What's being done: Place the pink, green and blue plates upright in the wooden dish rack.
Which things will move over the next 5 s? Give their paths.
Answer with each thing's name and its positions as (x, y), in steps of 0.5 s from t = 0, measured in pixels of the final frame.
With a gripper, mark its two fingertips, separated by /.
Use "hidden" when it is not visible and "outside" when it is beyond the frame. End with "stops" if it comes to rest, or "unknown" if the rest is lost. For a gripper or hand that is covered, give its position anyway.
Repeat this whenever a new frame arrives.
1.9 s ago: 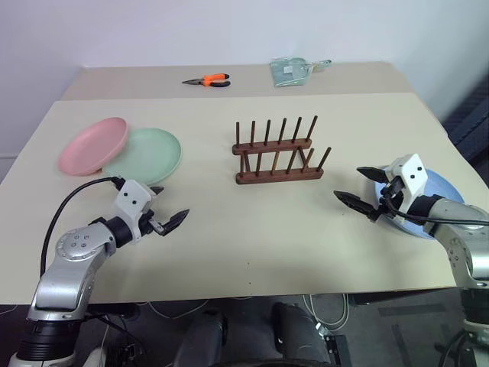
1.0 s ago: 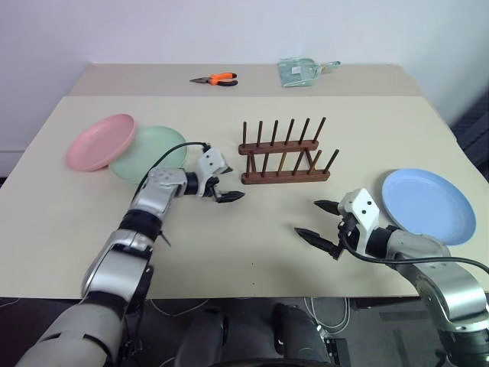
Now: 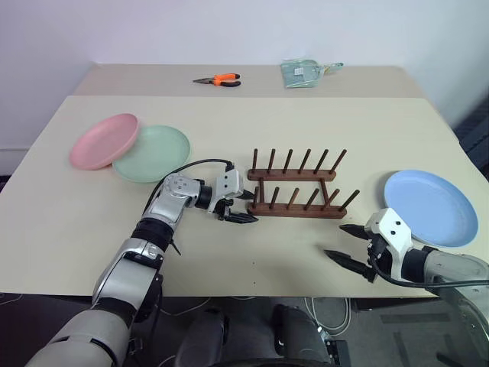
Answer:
wooden dish rack: (298, 188) (294, 187) (289, 169) (289, 161) (291, 159) (292, 159) (292, 159) (291, 159) (287, 158) stops
pink plate: (105, 141) (101, 144) (97, 147) (97, 147) (98, 144) (99, 144) (96, 140) (120, 109) (251, 54) (275, 68) (317, 74)
green plate: (151, 154) (148, 155) (144, 158) (144, 158) (146, 156) (146, 155) (146, 155) (145, 156) (140, 158) stops
blue plate: (431, 209) (426, 205) (420, 203) (420, 203) (422, 204) (423, 205) (423, 205) (422, 204) (419, 201) stops
left gripper: (256, 196)/(259, 219) (251, 222)/(254, 239) (262, 192)/(270, 203) (255, 187)/(264, 198) (151, 128)/(179, 124) (79, 161)/(89, 164) (86, 159)/(90, 167) (110, 135)/(114, 140) (218, 81)/(223, 85) (235, 103)/(239, 110) (231, 145)/(242, 162)
right gripper: (338, 226)/(323, 250) (338, 226)/(338, 230) (322, 200)/(319, 204) (324, 188)/(321, 193) (301, 185)/(292, 203) (288, 187)/(278, 208) (288, 189)/(277, 211) (289, 172)/(276, 198) (270, 98)/(257, 137) (275, 114)/(277, 122) (318, 103)/(315, 107)

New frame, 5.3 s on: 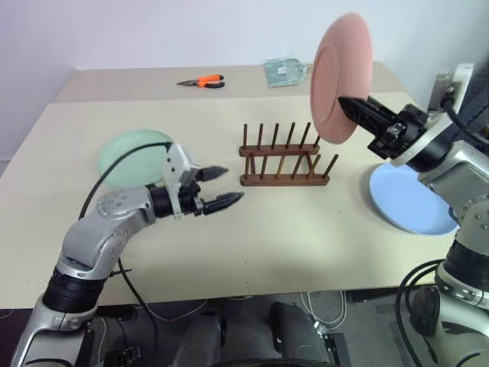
pink plate: (342, 78) (336, 107) (332, 133) (335, 133) (337, 134) (336, 134) (331, 133) stops
green plate: (138, 158) (138, 158) (138, 158) (142, 156) (159, 147) (215, 116) (249, 95) (276, 69) (301, 71) (295, 115) (293, 131)
left gripper: (229, 170)/(244, 193) (236, 175)/(252, 199) (227, 166)/(248, 191) (167, 159)/(183, 172) (137, 158)/(141, 166) (176, 113)/(179, 119) (181, 88)/(188, 91) (123, 82)/(147, 79) (219, 167)/(235, 183) (227, 177)/(241, 194) (233, 180)/(247, 198)
right gripper: (343, 96)/(338, 99) (348, 106)/(338, 109) (382, 75)/(355, 83) (330, 102)/(307, 127) (255, 146)/(241, 189) (257, 130)/(249, 161) (256, 132)/(259, 136) (279, 103)/(274, 108) (298, 85)/(291, 87) (304, 102)/(290, 111) (345, 127)/(324, 146)

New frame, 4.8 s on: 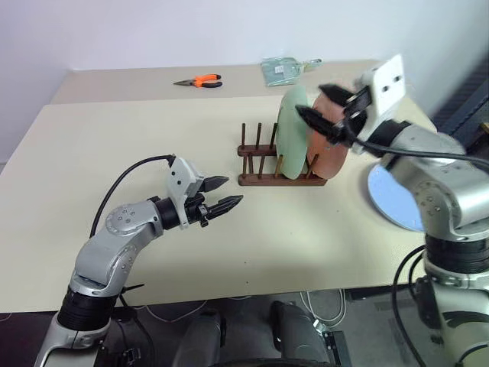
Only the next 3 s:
blue plate: (412, 196) (414, 196) (425, 158) (415, 13) (243, 69) (253, 121) (255, 131)
left gripper: (229, 178)/(244, 196) (238, 182)/(251, 200) (239, 182)/(252, 200) (232, 183)/(245, 201) (208, 177)/(222, 192) (208, 177)/(222, 193) (204, 178)/(219, 193)
right gripper: (319, 86)/(295, 106) (384, 190)/(367, 205) (392, 160)/(385, 169) (386, 7)/(378, 9) (243, 36)/(237, 38) (249, 69)/(243, 71) (366, 62)/(344, 75)

